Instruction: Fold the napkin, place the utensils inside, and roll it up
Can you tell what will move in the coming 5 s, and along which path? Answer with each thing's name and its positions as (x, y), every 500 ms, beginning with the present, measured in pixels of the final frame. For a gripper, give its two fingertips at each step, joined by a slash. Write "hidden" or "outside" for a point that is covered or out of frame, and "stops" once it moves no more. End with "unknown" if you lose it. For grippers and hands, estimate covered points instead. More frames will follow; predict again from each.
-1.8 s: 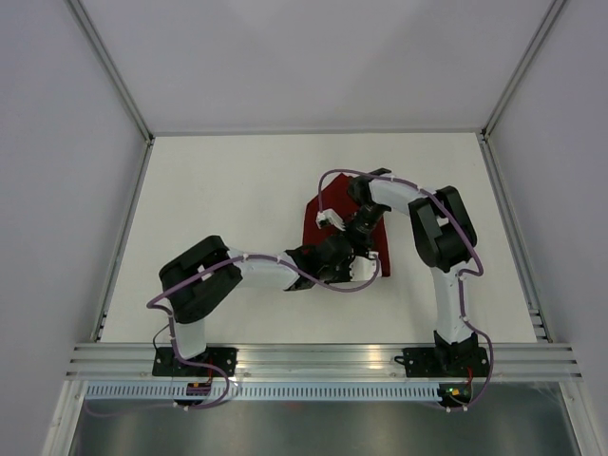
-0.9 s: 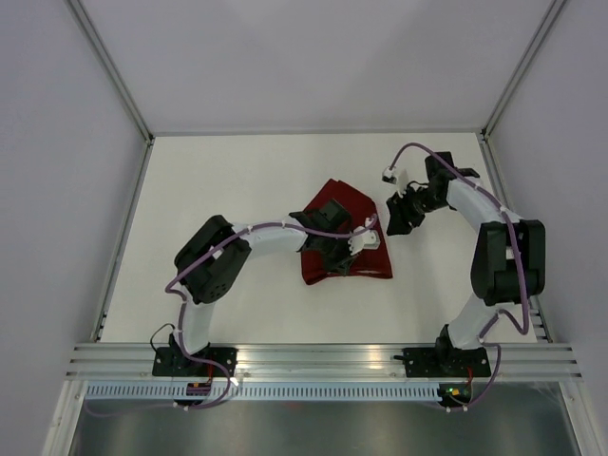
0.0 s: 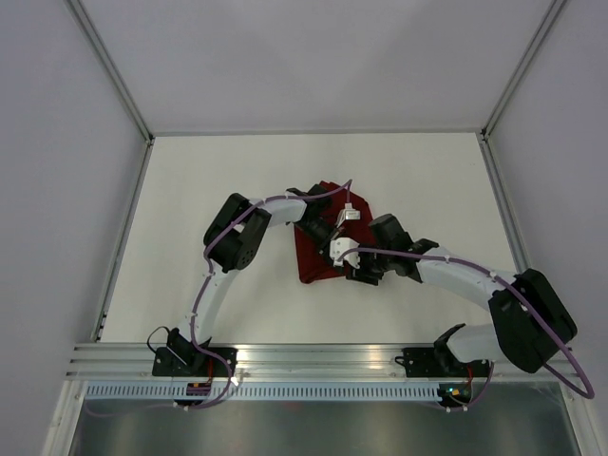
dark red cloth napkin: (337, 237) (336, 238) (335, 239) (335, 238) (335, 237) (338, 240) (340, 241) (341, 242) (343, 242) (346, 246) (349, 251)
robot's left gripper: (344, 274)/(344, 274) (343, 275)/(343, 275) (341, 275)/(341, 275) (339, 270)/(340, 270) (316, 239)/(319, 240) (305, 220)/(312, 225) (335, 255)/(341, 268) (339, 268)/(343, 282) (346, 277)/(346, 278) (349, 280)/(349, 280) (352, 288)/(352, 289)
robot's right gripper: (354, 277)/(354, 260) (346, 280)/(346, 264) (344, 274)/(344, 270) (344, 273)/(344, 270) (345, 272)/(344, 269) (345, 276)/(345, 274) (346, 278)/(345, 277) (346, 278)/(346, 277) (349, 278)/(349, 277) (352, 276)/(353, 271) (360, 227)/(366, 220)

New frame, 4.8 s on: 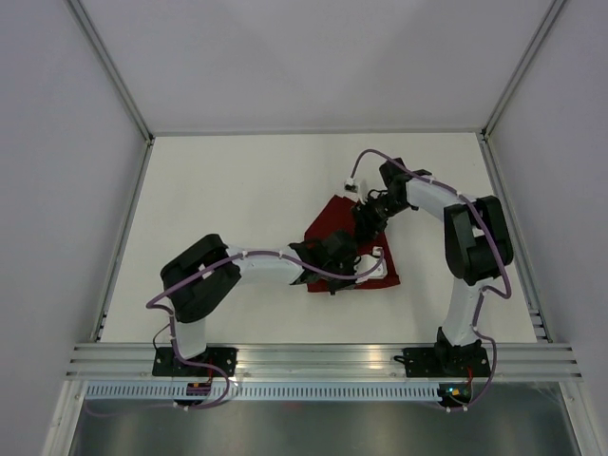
robot's left gripper: (352, 287)/(352, 288) (351, 287)/(351, 288) (351, 287)/(351, 287) (351, 289)/(351, 289) (348, 287)/(350, 288) (332, 252)/(338, 255) (312, 237)/(319, 242) (338, 265)/(344, 277) (350, 274)/(354, 292) (351, 281)/(351, 284) (352, 280)/(353, 283)
robot's right gripper: (354, 243)/(359, 236) (388, 218)/(396, 211) (372, 274)/(377, 256) (358, 295)/(358, 277) (354, 289)/(354, 284) (353, 287)/(353, 283) (354, 285)/(353, 282) (353, 284)/(353, 282) (353, 285)/(353, 284) (353, 285)/(354, 284) (364, 260)/(365, 254)

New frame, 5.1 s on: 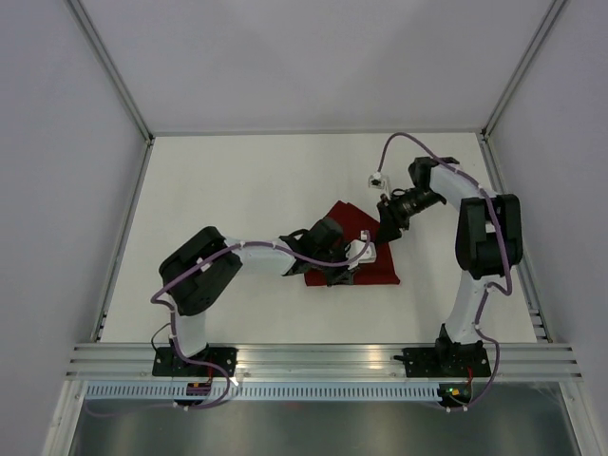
dark red cloth napkin: (350, 251) (347, 254) (345, 256) (344, 257) (342, 257) (341, 256) (342, 255) (349, 262) stops
robot's left gripper: (352, 280)/(353, 283) (352, 281)/(352, 282) (349, 288)/(349, 289) (349, 289)/(349, 290) (346, 279)/(348, 284) (319, 230)/(323, 235) (309, 220)/(317, 227) (341, 270)/(346, 284) (352, 279)/(354, 295) (353, 281)/(354, 291) (355, 282)/(356, 290)
robot's right gripper: (374, 244)/(376, 237) (370, 284)/(372, 264) (356, 291)/(356, 270) (353, 292)/(353, 277) (351, 288)/(350, 282) (351, 288)/(350, 283) (351, 285)/(350, 282) (355, 292)/(355, 290) (356, 293)/(356, 291) (357, 292)/(357, 291) (359, 288)/(360, 283)

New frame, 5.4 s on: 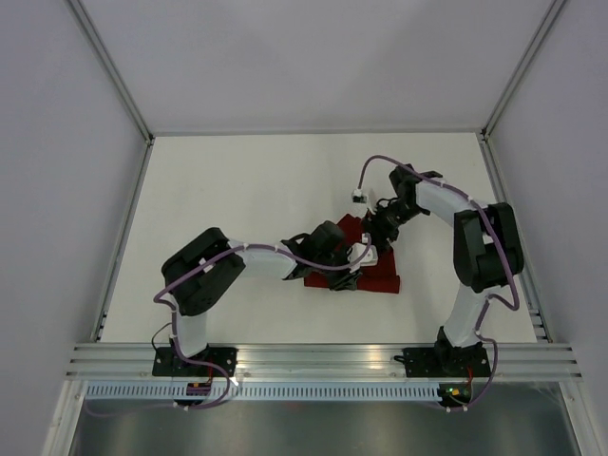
robot's left gripper: (355, 281)/(356, 287) (352, 273)/(353, 276) (352, 273)/(353, 275) (350, 270)/(352, 274) (338, 236)/(343, 242) (310, 226)/(318, 233) (341, 254)/(347, 270) (348, 261)/(351, 277) (348, 269)/(349, 276) (350, 270)/(351, 275) (350, 268)/(351, 271)
robot's right gripper: (366, 255)/(370, 245) (374, 267)/(380, 249) (356, 283)/(358, 263) (355, 276)/(356, 269) (354, 275)/(354, 269) (354, 273)/(354, 269) (353, 274)/(353, 271) (353, 275)/(353, 273) (353, 275)/(354, 271) (363, 250)/(366, 242) (380, 258)/(386, 242)

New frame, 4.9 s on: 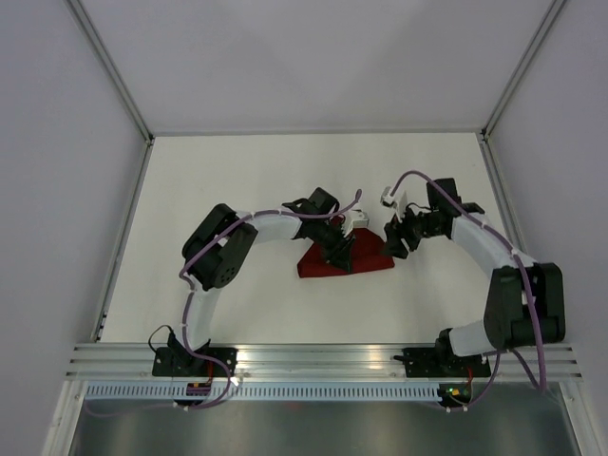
robot's left gripper: (350, 268)/(351, 271) (351, 269)/(352, 271) (351, 269)/(352, 272) (345, 258)/(348, 262) (314, 228)/(320, 231) (329, 258)/(336, 267) (339, 254)/(346, 274) (344, 267)/(346, 273) (349, 269)/(350, 273) (351, 269)/(352, 272) (355, 273)/(355, 274)
robot's right gripper: (381, 252)/(387, 238) (357, 273)/(360, 252) (354, 271)/(355, 262) (352, 270)/(353, 263) (350, 267)/(349, 262) (350, 265)/(349, 261) (351, 269)/(351, 266) (353, 272)/(353, 269) (360, 269)/(361, 261) (378, 251)/(384, 236) (365, 278)/(370, 255)

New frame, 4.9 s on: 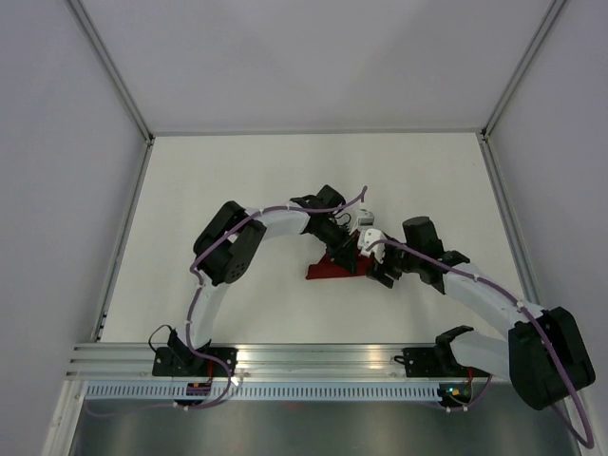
robot's left gripper: (354, 272)/(355, 274) (353, 277)/(353, 278) (349, 274)/(352, 277) (334, 245)/(339, 249) (327, 251)/(336, 261) (351, 259)/(357, 281) (349, 269)/(350, 279) (351, 274)/(351, 276) stops
robot's right gripper: (367, 274)/(373, 252) (360, 282)/(363, 259) (360, 278)/(361, 269) (359, 274)/(359, 267) (359, 272)/(359, 267) (360, 278)/(360, 275) (360, 279)/(360, 276) (363, 277)/(362, 269) (390, 239)/(395, 227) (372, 273)/(378, 249) (360, 279)/(363, 256)

